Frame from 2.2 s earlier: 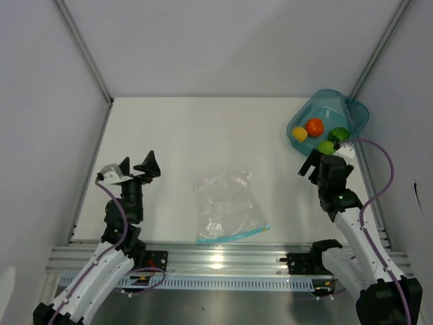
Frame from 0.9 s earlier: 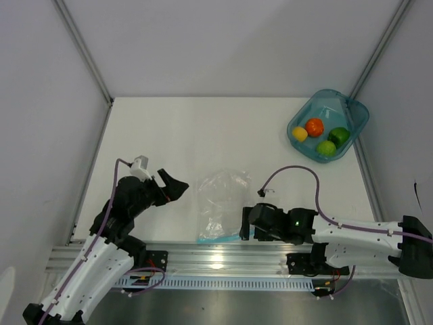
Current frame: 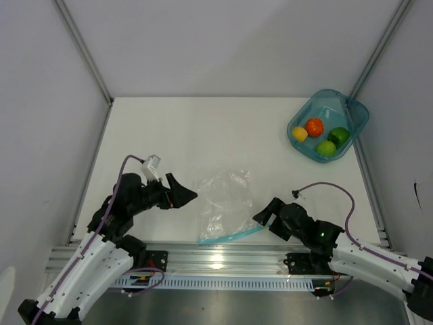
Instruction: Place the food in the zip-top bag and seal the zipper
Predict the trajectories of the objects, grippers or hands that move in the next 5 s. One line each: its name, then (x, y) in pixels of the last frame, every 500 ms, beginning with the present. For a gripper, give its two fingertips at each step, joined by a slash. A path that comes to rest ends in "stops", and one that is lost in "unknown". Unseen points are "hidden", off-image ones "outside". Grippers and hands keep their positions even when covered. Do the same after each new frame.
clear zip-top bag with blue zipper: (228, 207) (226, 205) (224, 203) (223, 202) (221, 201) (216, 203) (214, 204) (215, 203) (211, 201) (204, 196) (203, 196)
robot's left gripper: (182, 195)/(197, 194) (188, 200)/(202, 201) (191, 201)/(205, 205) (196, 205)/(211, 211) (198, 207)/(214, 213) (197, 209)/(213, 216) (199, 208)/(215, 215) (198, 205)/(214, 212) (195, 209)/(212, 216) (195, 211)/(210, 217) (201, 214)/(218, 223)
robot's right gripper: (254, 217)/(270, 228) (252, 221)/(267, 230) (254, 213)/(263, 219) (256, 208)/(264, 215) (260, 204)/(264, 209) (255, 205)/(255, 205) (247, 201)/(253, 205) (236, 227)/(242, 230) (231, 219)/(233, 220) (227, 205)/(227, 205) (243, 195)/(249, 200)

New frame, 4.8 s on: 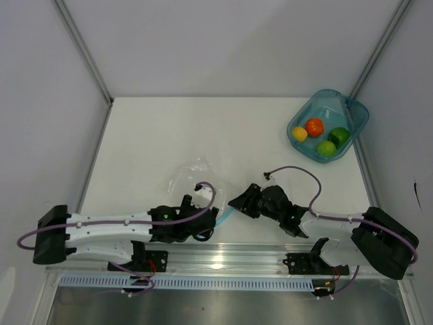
clear zip-top bag with blue zipper: (203, 196) (203, 196) (203, 196) (199, 193) (194, 190) (197, 193) (199, 196) (200, 196) (200, 197) (200, 197) (205, 187)
robot's left gripper: (194, 215)/(211, 222) (204, 214)/(220, 223) (208, 218)/(223, 228) (212, 218)/(215, 219) (213, 210)/(213, 210) (218, 207)/(218, 207) (219, 209)/(219, 209) (218, 209)/(218, 209) (212, 207)/(216, 209) (210, 207)/(210, 207) (205, 179)/(205, 179)
robot's right gripper: (230, 202)/(235, 205) (261, 192)/(267, 197) (265, 201)/(271, 207) (264, 202)/(270, 208) (256, 208)/(263, 213) (238, 205)/(244, 208) (227, 202)/(232, 204) (221, 201)/(221, 201) (217, 199)/(217, 199) (219, 201)/(219, 201) (236, 201)/(236, 201)

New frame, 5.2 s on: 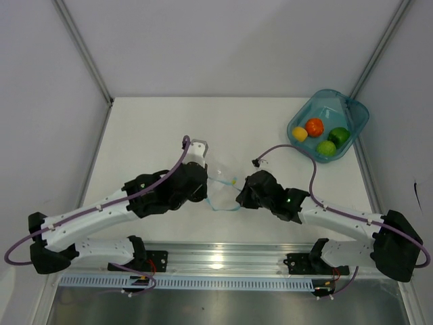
clear zip-top bag with blue zipper: (207, 183) (213, 179) (216, 173) (217, 176) (217, 177) (217, 177) (218, 177) (220, 177) (222, 180) (227, 182) (230, 190)
dark green bell pepper: (339, 136) (339, 136) (339, 136) (339, 136) (339, 136) (338, 137) (337, 136) hidden (266, 157) (253, 188) (247, 194)
robot's left gripper: (205, 180)/(205, 180) (209, 176)/(209, 176) (218, 171)/(218, 171) (219, 176)/(219, 176) (220, 178)/(220, 178) (221, 178)/(221, 178) (221, 178)/(221, 178) (225, 178)/(225, 178) (228, 181)/(228, 181) (233, 181)/(233, 181) (234, 185)/(234, 185)
robot's right gripper: (238, 198)/(238, 198) (241, 179)/(256, 181) (301, 126)/(318, 137) (327, 113)/(345, 126) (331, 127)/(348, 139) (331, 134)/(346, 144) (330, 132)/(343, 140) (300, 100)/(318, 108) (260, 169)/(277, 169) (252, 195)/(264, 193) (244, 197)/(256, 202)

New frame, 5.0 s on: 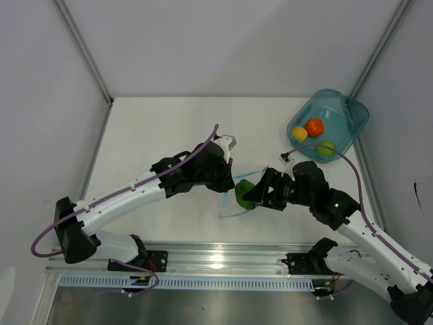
clear zip-top bag with blue zipper: (230, 190) (229, 188) (233, 191) (237, 196) (237, 196) (237, 194) (237, 193) stops
dark green bell pepper: (247, 194) (248, 184) (246, 188) (244, 196) (238, 195) (235, 194) hidden hidden hidden hidden hidden
red-orange tomato: (314, 127) (314, 127) (314, 127) (314, 127) (314, 127) hidden hidden (314, 127) (314, 128) (317, 123) (320, 105)
robot's right gripper: (244, 197)/(256, 202) (244, 185)/(255, 192) (241, 183)/(253, 190) (242, 187)/(260, 193) (249, 178)/(267, 183) (285, 143)/(308, 152) (321, 127)/(339, 142) (315, 119)/(332, 130) (310, 122)/(327, 132) (309, 121)/(324, 129) (315, 87)/(333, 96)

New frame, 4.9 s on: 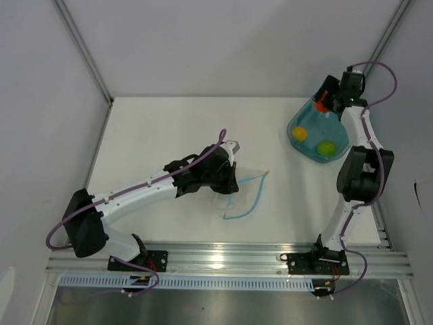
clear zip-top bag with blue zipper: (235, 191) (235, 194) (237, 193) (237, 195) (237, 198) (238, 199) stops
red-orange tomato: (323, 103) (305, 117) (275, 181) (255, 199) (240, 204) (238, 204) (237, 205) stops
light green round fruit: (326, 148) (326, 148) (326, 148) (326, 148) (326, 148) (326, 148) hidden (326, 148) (327, 149) (328, 149) (331, 139)
robot's left gripper: (238, 189)/(238, 189) (238, 191)/(238, 191) (239, 190)/(239, 190) (241, 191)/(241, 191) (242, 191)/(242, 191) (243, 191)/(243, 191) (241, 194)/(241, 194) (241, 195)/(241, 195) (244, 198)/(244, 198) stops
robot's right gripper: (315, 98)/(332, 107) (292, 113)/(313, 117) (263, 188)/(278, 185) (240, 204)/(255, 200) (242, 195)/(262, 192) (249, 182)/(271, 180) (283, 139)/(309, 144) (320, 127)/(342, 139) (320, 137)/(341, 146) (319, 146)/(339, 155) (323, 149)/(331, 153)

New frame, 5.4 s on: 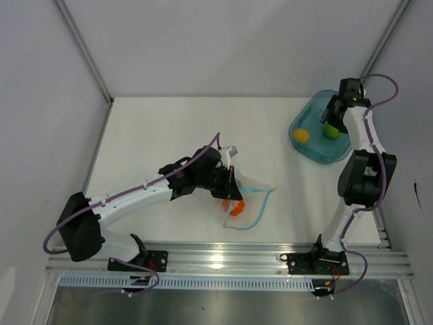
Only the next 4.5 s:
dark green bell pepper: (229, 186) (232, 188) (232, 188) (233, 188) (233, 188) (234, 189) (236, 189) (242, 193) (247, 194) (248, 194)
red-orange tomato: (233, 205) (229, 205) (224, 204) (219, 203) (219, 203) (220, 204) (223, 206) (227, 208) stops
light green round fruit: (333, 130) (333, 129) (333, 129) hidden (329, 127) (320, 120) (284, 146) (267, 185) (259, 203) (251, 208)
robot's left gripper: (241, 198)/(241, 198) (240, 201)/(240, 201) (243, 203)/(243, 203) (243, 205)/(243, 205) (244, 205)/(244, 205) (243, 206)/(243, 206) (247, 198)/(247, 198) (253, 188)/(253, 188) stops
robot's right gripper: (326, 124)/(340, 131) (325, 124)/(346, 134) (326, 132)/(345, 142) (322, 131)/(340, 141) (324, 126)/(338, 133) (317, 123)/(332, 131) (270, 139)/(288, 141) (260, 195)/(275, 192) (256, 202)/(271, 199) (255, 198)/(275, 195)

